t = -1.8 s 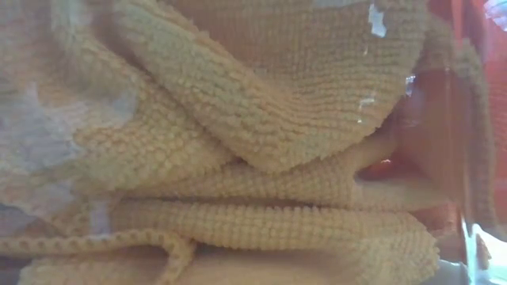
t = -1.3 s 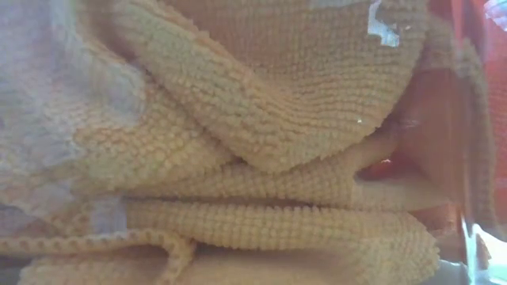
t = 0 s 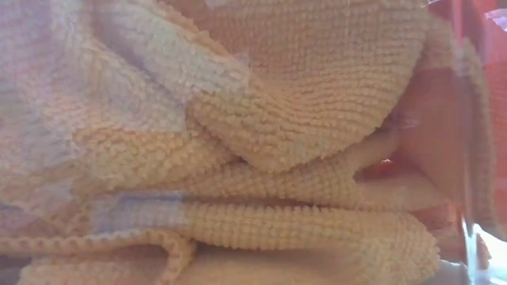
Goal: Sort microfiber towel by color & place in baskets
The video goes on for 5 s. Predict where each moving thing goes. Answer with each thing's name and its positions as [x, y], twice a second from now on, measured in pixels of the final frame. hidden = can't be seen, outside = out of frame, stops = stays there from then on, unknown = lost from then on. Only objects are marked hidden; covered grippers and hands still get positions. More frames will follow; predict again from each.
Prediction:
clear plastic bin of orange towels: [230, 131] [230, 131] [230, 132] [196, 131] [182, 131] [182, 131] [217, 128] [241, 128] [246, 128] stops

